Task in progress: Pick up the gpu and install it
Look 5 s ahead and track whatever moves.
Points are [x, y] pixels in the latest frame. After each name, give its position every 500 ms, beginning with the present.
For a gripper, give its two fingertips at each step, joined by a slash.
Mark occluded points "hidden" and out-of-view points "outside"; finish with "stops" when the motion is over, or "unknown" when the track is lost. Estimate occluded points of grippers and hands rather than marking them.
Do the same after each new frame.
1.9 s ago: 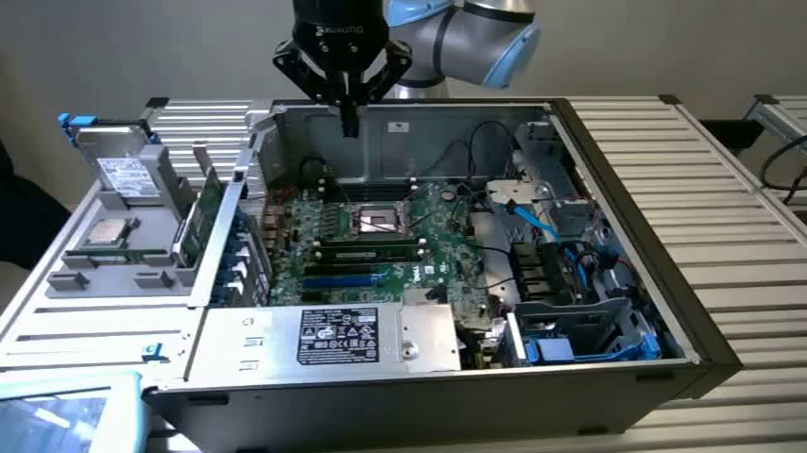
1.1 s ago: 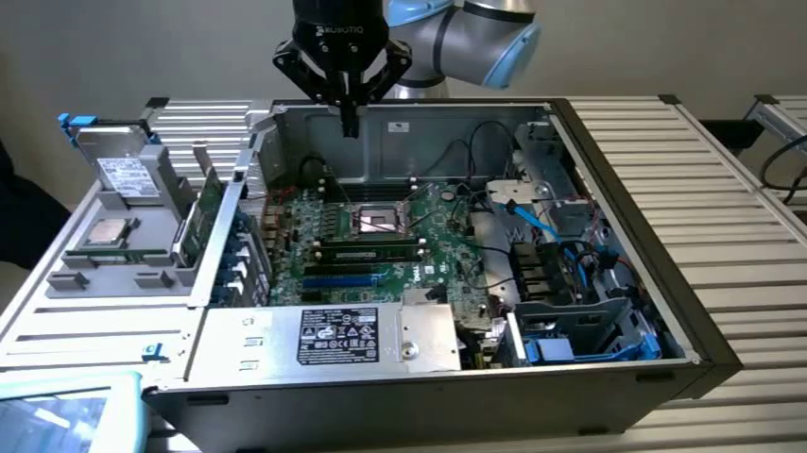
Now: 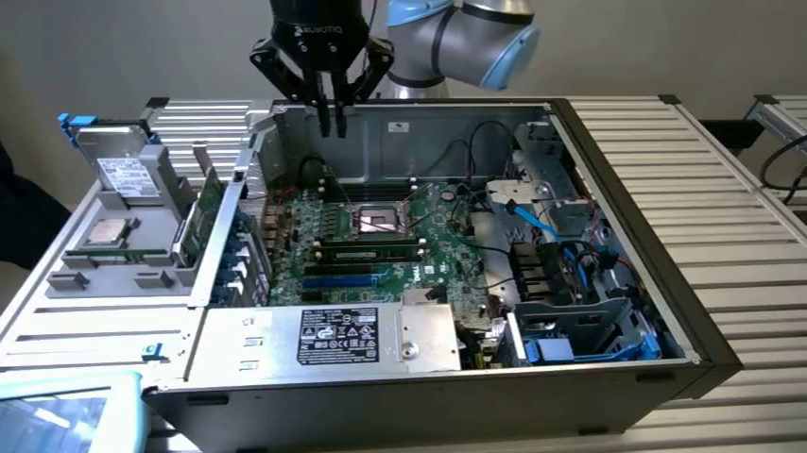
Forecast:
black two-finger gripper: [325, 137]/[342, 137] [301, 136]/[323, 136] [277, 135]/[304, 135] [253, 135]/[285, 135] [232, 135]/[263, 135] [210, 135]/[242, 135] [189, 135]/[220, 135] [167, 135]/[199, 135] [147, 135]/[178, 135] [129, 135]/[159, 135] [126, 135]/[157, 135]

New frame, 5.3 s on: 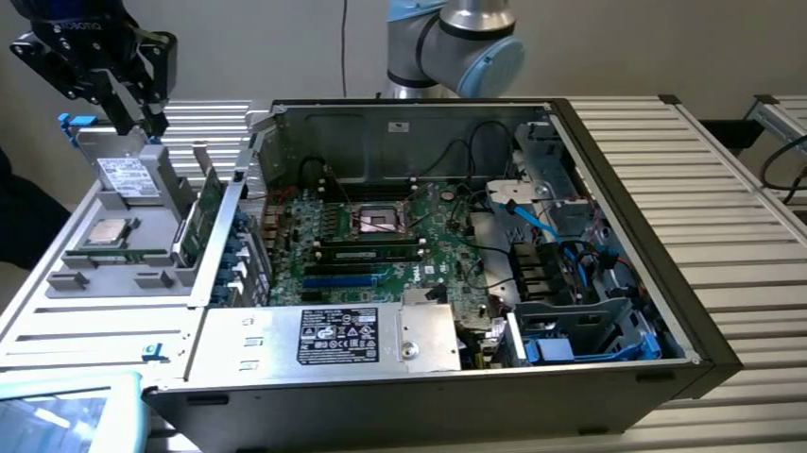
black two-finger gripper: [125, 135]/[156, 135] [123, 138]/[154, 138] [121, 142]/[152, 142] [120, 146]/[150, 146] [121, 151]/[151, 151] [126, 158]/[157, 158] [137, 165]/[166, 165] [143, 170]/[172, 170] [146, 174]/[175, 174] [150, 178]/[179, 178] [155, 183]/[182, 183]

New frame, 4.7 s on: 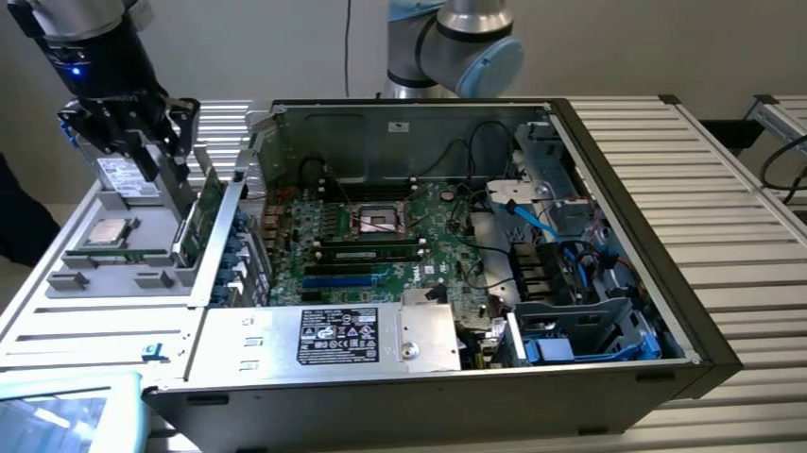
black two-finger gripper: [153, 180]/[180, 180] [156, 185]/[184, 185] [159, 191]/[187, 191] [161, 196]/[189, 196] [165, 202]/[192, 201] [168, 208]/[195, 206] [173, 211]/[200, 210] [176, 214]/[203, 213] stops

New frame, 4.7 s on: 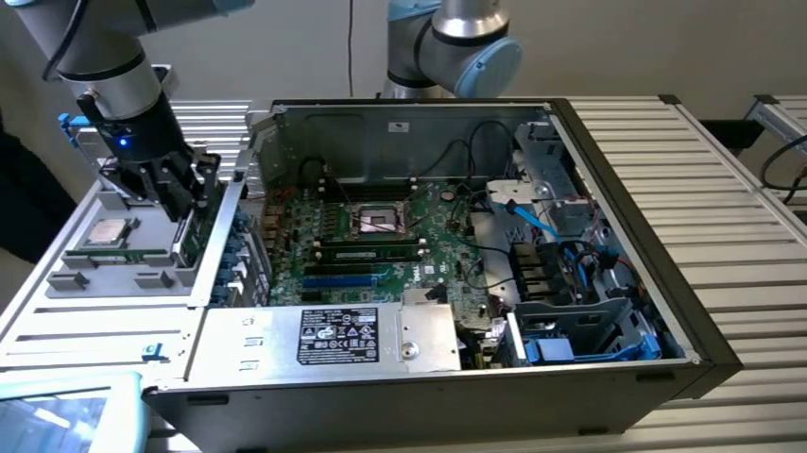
graphics card: [200, 219] [200, 219] [200, 219] [200, 220] [200, 221] [199, 221] [196, 215] [190, 205] [184, 194] [179, 184] [173, 172]
black two-finger gripper: [177, 220]/[204, 219] [177, 221]/[204, 220] [178, 222]/[204, 220] [180, 222]/[203, 221] [181, 222]/[202, 221] [182, 223]/[201, 221] [179, 216]/[197, 215] [174, 205]/[192, 204] [168, 194]/[186, 193] [162, 183]/[181, 183] [156, 170]/[175, 170]

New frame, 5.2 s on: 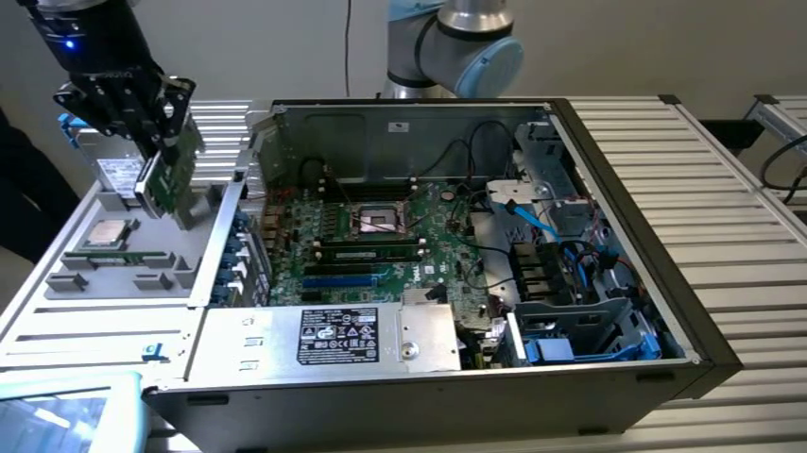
graphics card: [170, 167] [160, 148] [151, 130] [143, 112] [134, 96] [126, 79] [122, 73] stops
black two-finger gripper: [153, 164]/[171, 164] [143, 144]/[162, 144] [133, 125]/[154, 125] [124, 106]/[145, 106] [115, 88]/[137, 88] [106, 71]/[128, 71] [102, 64]/[125, 64] stops

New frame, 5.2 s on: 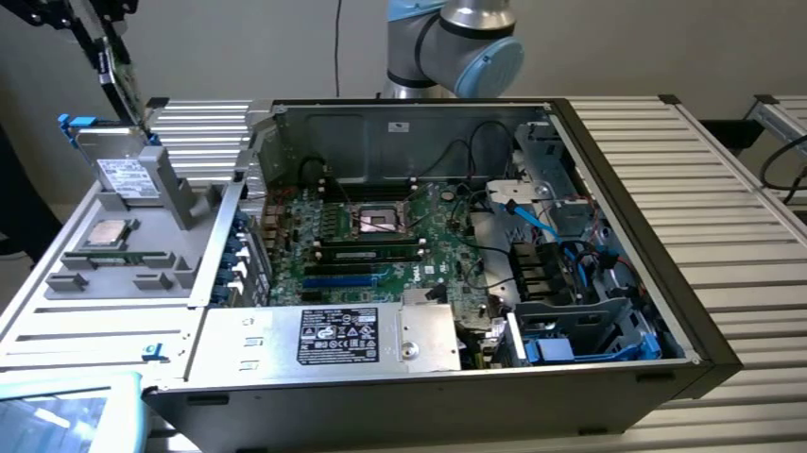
graphics card: [117, 73] [116, 73] [114, 73] [113, 72] [112, 72] [111, 72] [107, 70] [103, 70] [100, 70] [96, 69] [93, 69]
black two-finger gripper: [100, 67]/[124, 63] [99, 67]/[123, 62] [98, 68]/[121, 61] [97, 67]/[119, 61] [96, 67]/[117, 60] [95, 67]/[115, 59] [92, 67]/[111, 59] [89, 68]/[107, 59] [89, 69]/[103, 59] [88, 70]/[99, 59] [88, 70]/[96, 59]

